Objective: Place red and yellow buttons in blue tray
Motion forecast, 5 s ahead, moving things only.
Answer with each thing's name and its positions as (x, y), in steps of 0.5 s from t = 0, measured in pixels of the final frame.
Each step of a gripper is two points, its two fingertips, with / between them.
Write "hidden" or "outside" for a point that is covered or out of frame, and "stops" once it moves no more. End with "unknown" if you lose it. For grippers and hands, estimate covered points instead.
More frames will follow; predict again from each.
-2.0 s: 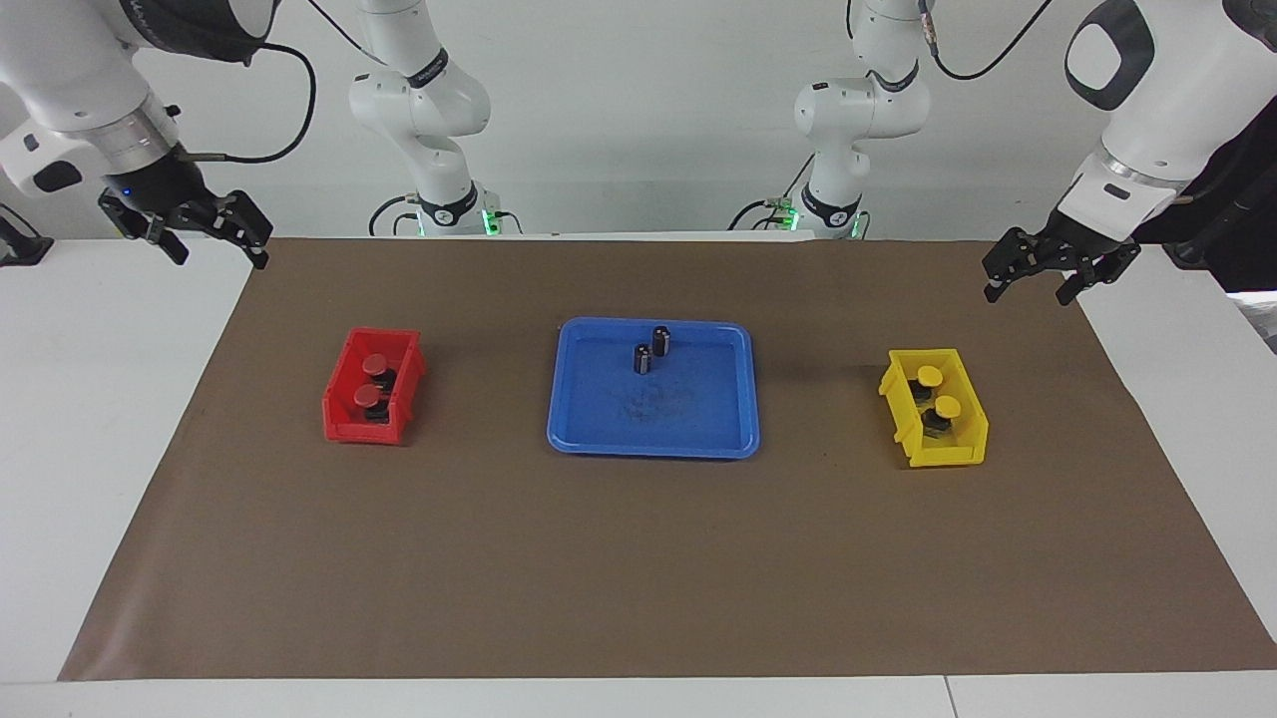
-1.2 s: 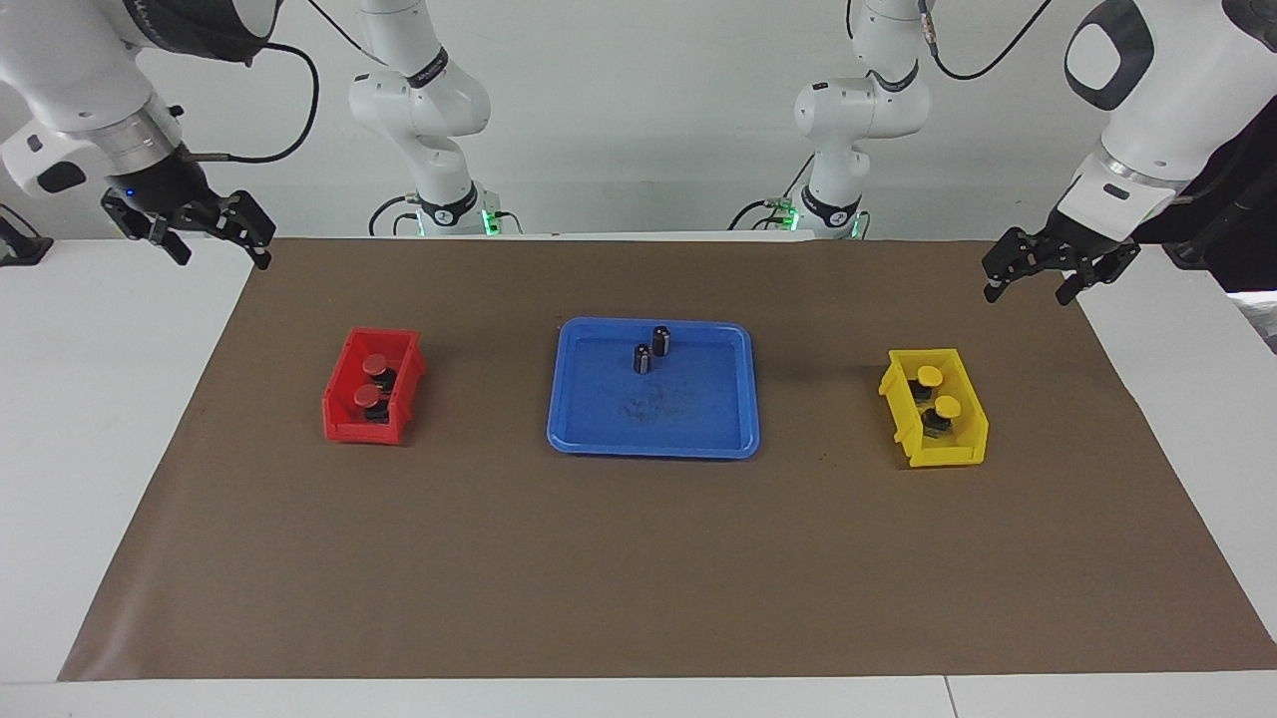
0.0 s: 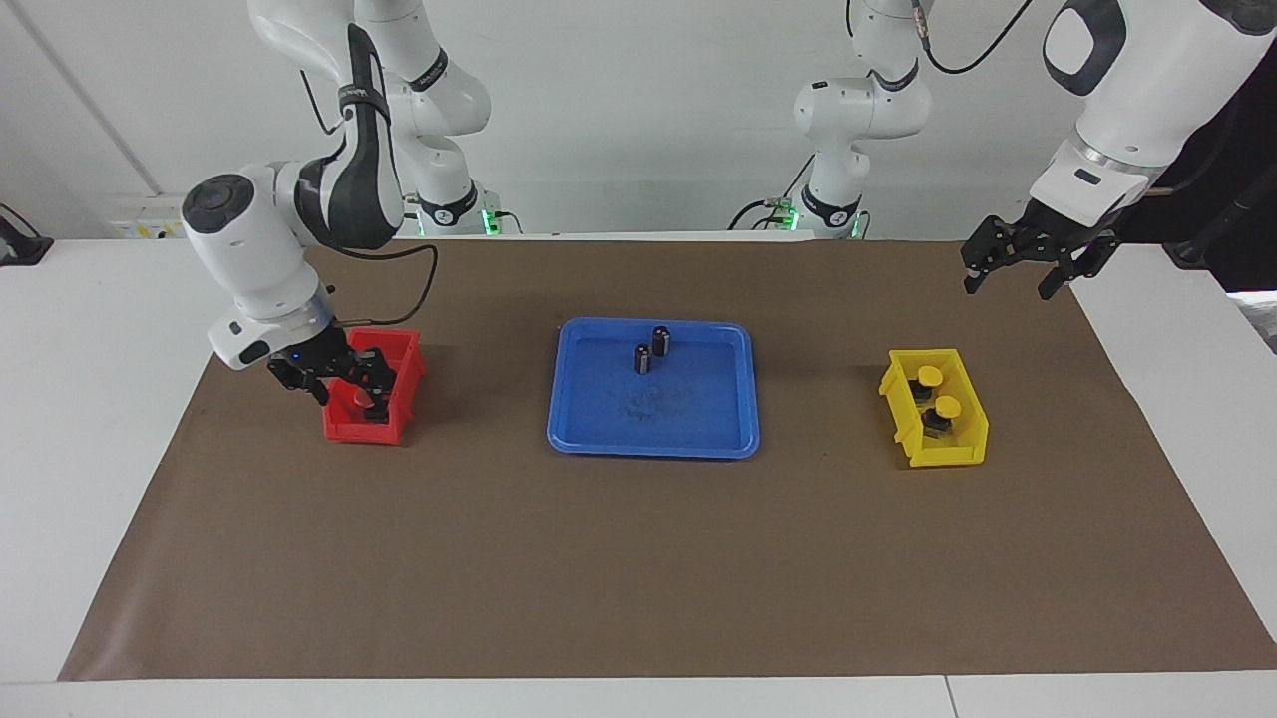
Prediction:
red push button: (369, 403) (369, 403) (369, 403) (369, 403) (369, 403) (355, 387) (461, 378) (607, 401) (644, 412) stops
robot's left gripper: (975, 289)/(1043, 293) (993, 289)/(1061, 292) (997, 280)/(1064, 280) (998, 279)/(1064, 274) (997, 279)/(1062, 274) (999, 278)/(1063, 273) (999, 279)/(1064, 274) (1000, 279)/(1064, 274) (1000, 279)/(1064, 274) (1002, 303)/(1064, 297) (973, 358)/(1015, 353)
robot's right gripper: (324, 400)/(374, 400) (350, 404)/(394, 404) (340, 404)/(381, 403) (341, 402)/(380, 401) (350, 403)/(380, 402) (339, 387)/(365, 386) (429, 366)/(458, 366) (631, 395)/(656, 398) (629, 408)/(653, 411) (603, 408)/(647, 415) (370, 361)/(419, 362)

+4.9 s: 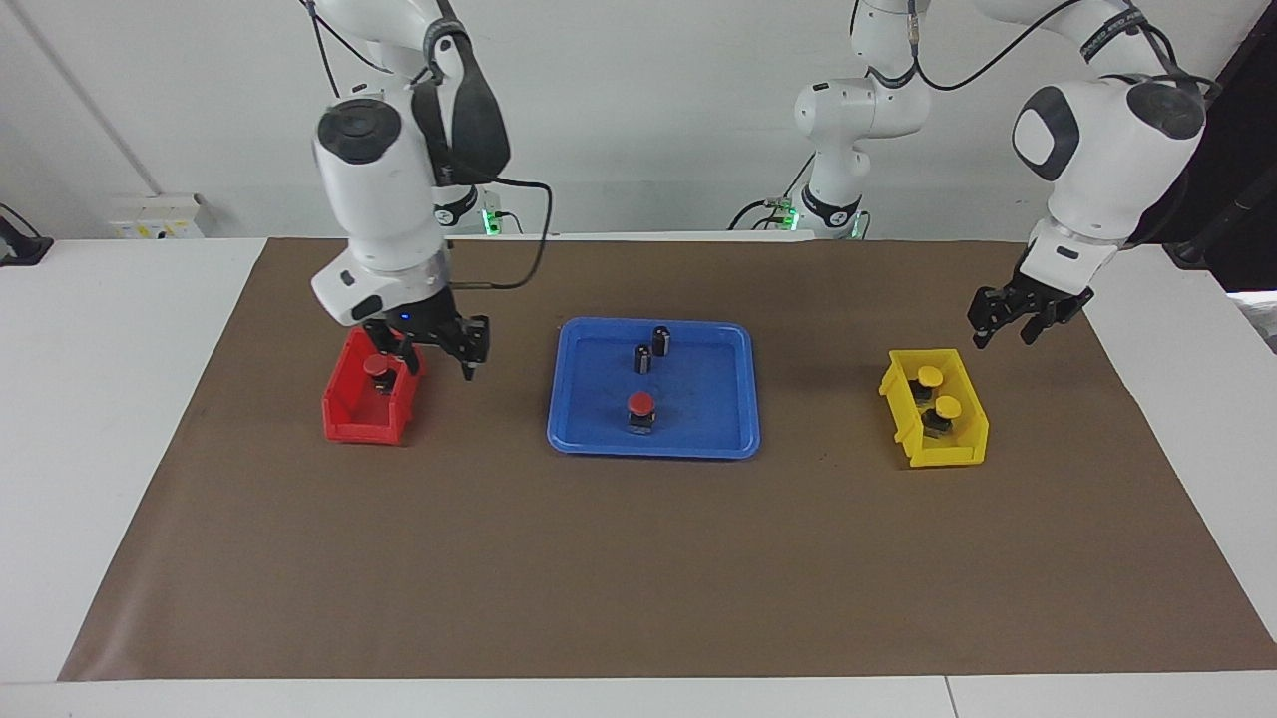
red push button: (379, 373) (379, 373) (379, 373) (379, 373) (379, 373) (377, 371) (358, 354) (371, 337) (436, 354) (474, 362) (537, 384)
yellow push button: (942, 417) (942, 417) (942, 417) (942, 417) (943, 411) (930, 386) (784, 397) (727, 403) (698, 406) (686, 406) (686, 405)
robot's left gripper: (983, 344)/(1027, 339) (956, 393)/(994, 384) (943, 413)/(979, 404) (930, 417)/(965, 408) (939, 417)/(961, 411) (924, 377)/(951, 372) (764, 396)/(789, 391) (701, 402)/(723, 397) (680, 409)/(702, 403) (671, 408)/(714, 395) (801, 371)/(859, 356)
robot's right gripper: (417, 371)/(467, 375) (332, 360)/(375, 359) (342, 370)/(381, 368) (354, 376)/(392, 374) (360, 374)/(396, 372) (367, 373)/(391, 372) (336, 346)/(364, 344) (378, 334)/(409, 332) (427, 347)/(457, 347) (447, 358)/(476, 359) (535, 378)/(563, 380)

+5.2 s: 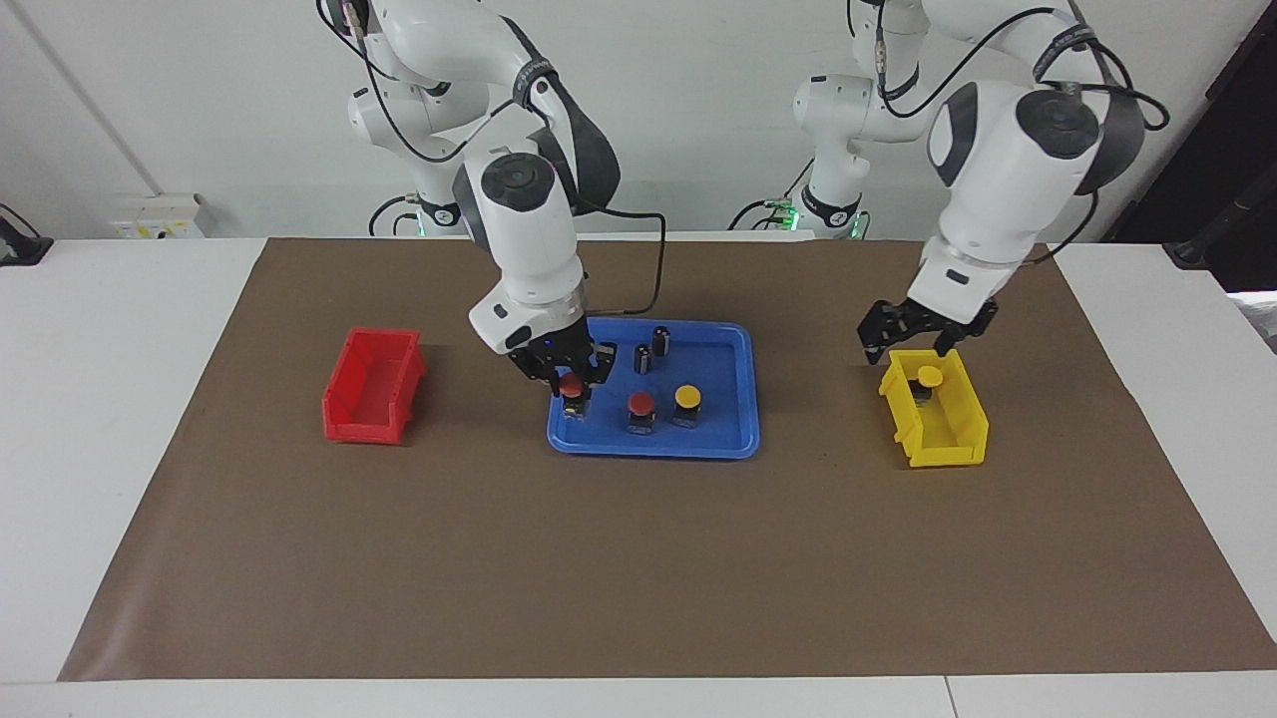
yellow push button: (924, 385) (924, 385) (924, 385) (924, 385) (924, 385) (926, 385) (905, 389) (826, 400) (749, 408) (729, 410) (728, 411)
robot's left gripper: (874, 360)/(936, 352) (996, 364)/(1054, 361) (945, 385)/(981, 383) (927, 381)/(962, 379) (922, 379)/(957, 376) (921, 383)/(944, 381) (951, 364)/(977, 362) (803, 403)/(827, 399) (731, 396)/(756, 393) (722, 407)/(745, 404) (719, 403)/(753, 399)
robot's right gripper: (559, 393)/(585, 395) (573, 402)/(598, 404) (579, 401)/(605, 403) (508, 388)/(558, 397) (324, 290)/(393, 303) (210, 259)/(284, 265) (220, 266)/(295, 269) stops

